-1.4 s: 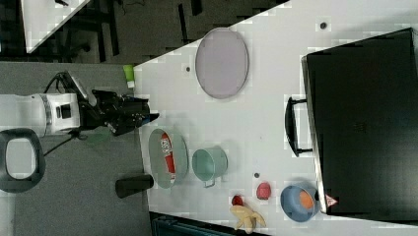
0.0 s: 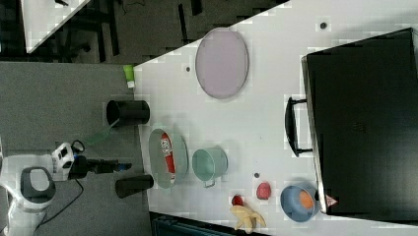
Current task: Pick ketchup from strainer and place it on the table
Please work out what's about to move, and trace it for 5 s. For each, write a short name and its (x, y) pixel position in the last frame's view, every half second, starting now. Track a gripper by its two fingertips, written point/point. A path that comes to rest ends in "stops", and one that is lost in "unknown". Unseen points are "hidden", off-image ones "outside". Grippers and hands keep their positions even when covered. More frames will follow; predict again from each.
red ketchup bottle: (168, 155) (168, 155) (168, 155) (170, 156) (170, 156) (169, 149) (168, 137) (168, 125) (187, 121) (229, 126) (244, 129)
black robot gripper: (131, 166)/(120, 162) (150, 165)/(141, 163) (166, 164)/(158, 163) (173, 159)/(165, 158) (176, 157)/(168, 155) (175, 152)/(166, 149) (175, 143)/(164, 137) (175, 133)/(162, 124) (195, 132)/(181, 120) (234, 138)/(221, 124) (220, 133)/(205, 116)

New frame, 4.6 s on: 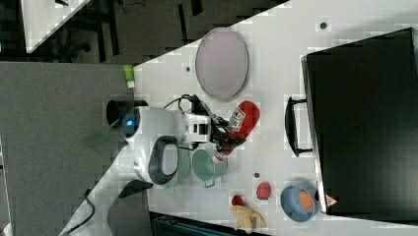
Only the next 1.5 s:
red ketchup bottle: (240, 127) (246, 129) (251, 132) (253, 132)
black robot gripper: (246, 140)/(233, 125) (210, 130)/(195, 112) (174, 120)/(157, 98) (147, 125)/(129, 102)

